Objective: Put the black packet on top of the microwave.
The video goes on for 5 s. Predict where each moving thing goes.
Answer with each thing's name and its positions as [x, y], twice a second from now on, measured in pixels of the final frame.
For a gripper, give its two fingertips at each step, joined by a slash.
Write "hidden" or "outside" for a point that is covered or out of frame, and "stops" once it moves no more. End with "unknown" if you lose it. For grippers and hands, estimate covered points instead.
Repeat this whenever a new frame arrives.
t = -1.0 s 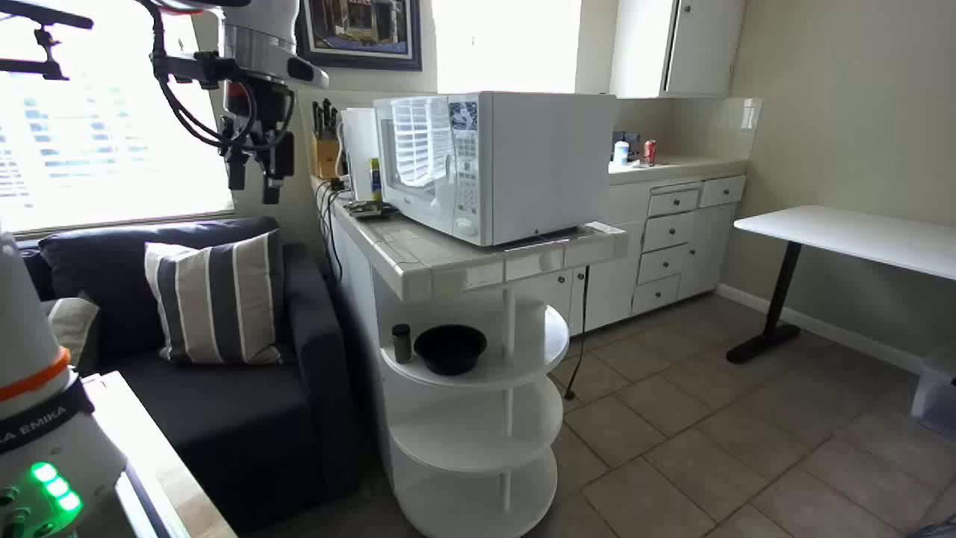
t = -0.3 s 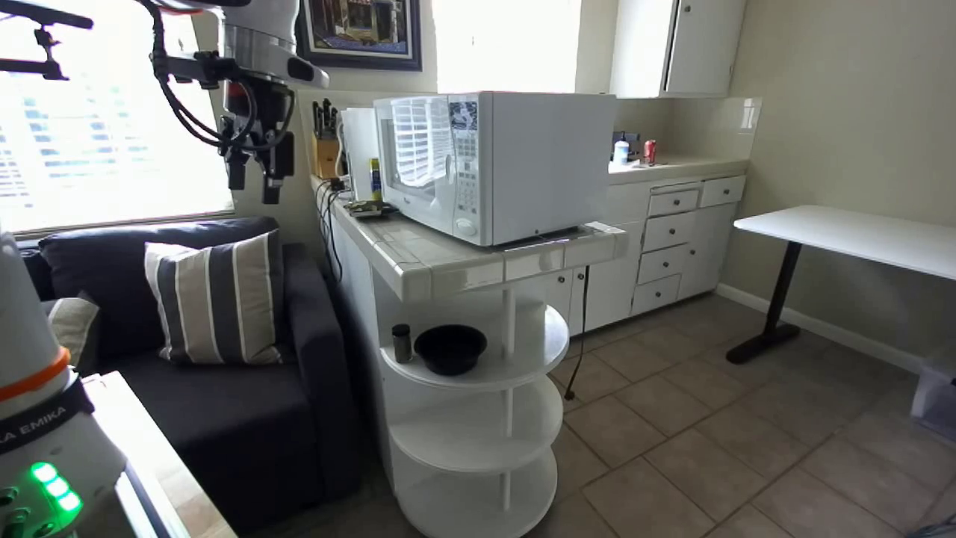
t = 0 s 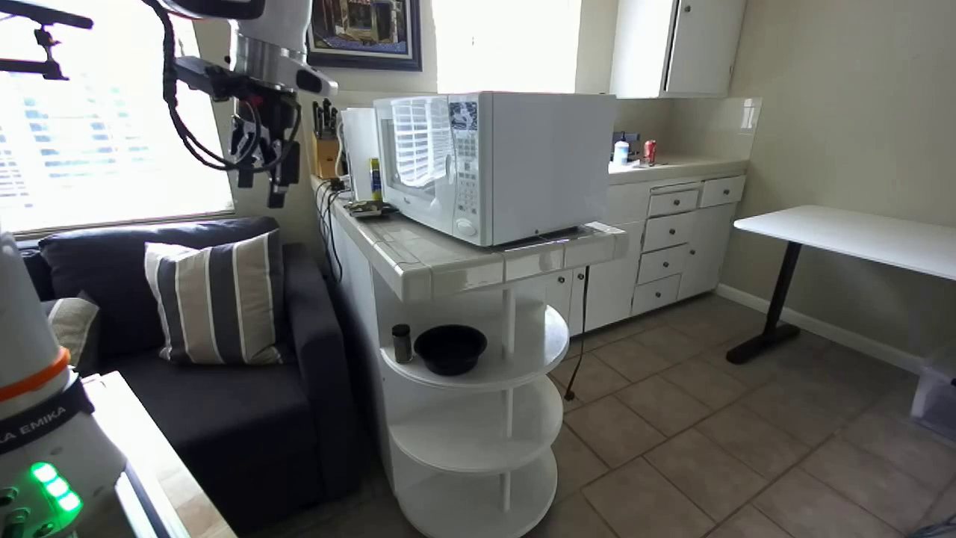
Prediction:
black packet: [369, 209] [369, 209] [369, 209] [369, 209] [369, 209] [369, 209] [369, 209] [349, 186] [329, 162] [316, 131] [327, 67]
gripper: [276, 207]/[247, 190] [298, 193]/[275, 168] [322, 185]/[304, 159] [340, 194]/[328, 168] [360, 208]/[348, 182] [367, 219]/[359, 202] [365, 215]/[364, 212] [353, 199]/[353, 199] [319, 159]/[319, 159] [294, 102]/[294, 102] [297, 34]/[297, 34]

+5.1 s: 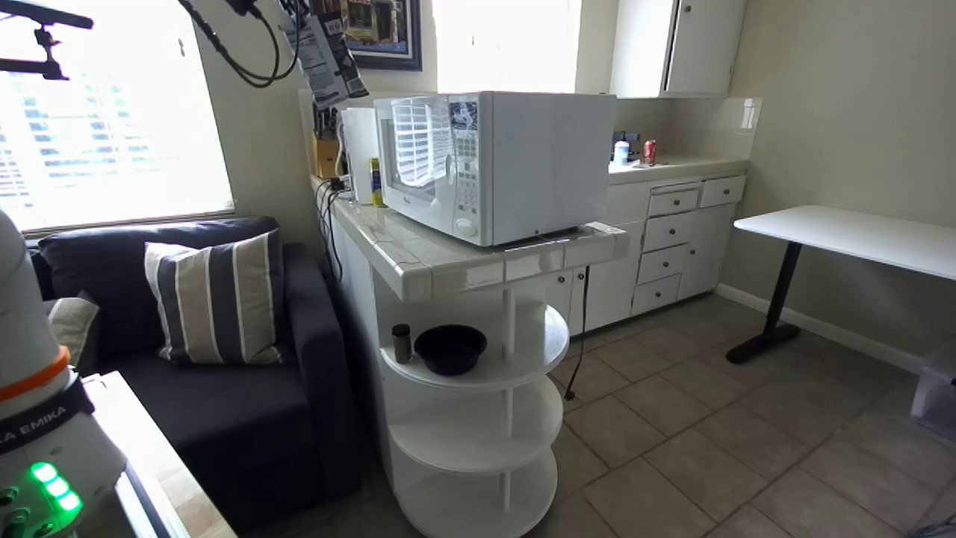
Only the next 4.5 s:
black packet: [329, 58] [366, 37] [374, 36] [390, 29] [413, 36] [432, 50] [450, 65] [467, 81] stops
gripper: [302, 28]/[301, 27] outside outside outside outside [424, 32]/[424, 31] [460, 44]/[456, 42] [483, 44]/[464, 47] [426, 42]/[400, 49] unknown

